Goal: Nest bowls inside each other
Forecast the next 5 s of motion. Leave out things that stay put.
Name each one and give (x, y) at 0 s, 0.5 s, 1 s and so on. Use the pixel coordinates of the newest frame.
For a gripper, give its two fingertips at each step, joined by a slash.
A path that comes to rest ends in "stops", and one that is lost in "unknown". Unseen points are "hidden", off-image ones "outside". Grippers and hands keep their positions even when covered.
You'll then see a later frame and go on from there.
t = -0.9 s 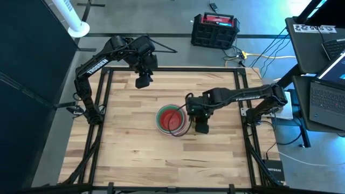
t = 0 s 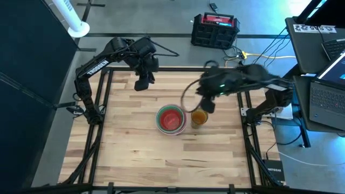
robot's left gripper: (154, 81)/(154, 83) (165, 79)/(165, 79) (160, 79)/(160, 79) (143, 83)/(143, 83) (135, 89)/(135, 89) (137, 99)/(137, 99) (135, 102)/(135, 102) (135, 101)/(135, 101) (136, 100)/(136, 100) (139, 104)/(139, 104) (139, 107)/(139, 107)
robot's right gripper: (197, 93)/(197, 91) (237, 77)/(237, 77) (262, 83)/(262, 83) (248, 91)/(248, 91) (235, 91)/(235, 91) (222, 99)/(222, 99) (216, 108)/(216, 108) (215, 111)/(215, 111) (213, 114)/(213, 114) stops

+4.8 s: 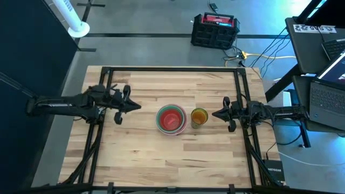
robot's left gripper: (141, 107)/(141, 107) (134, 105)/(134, 105) (128, 103)/(128, 103) (131, 105)/(131, 105) (134, 108)/(134, 108) stops

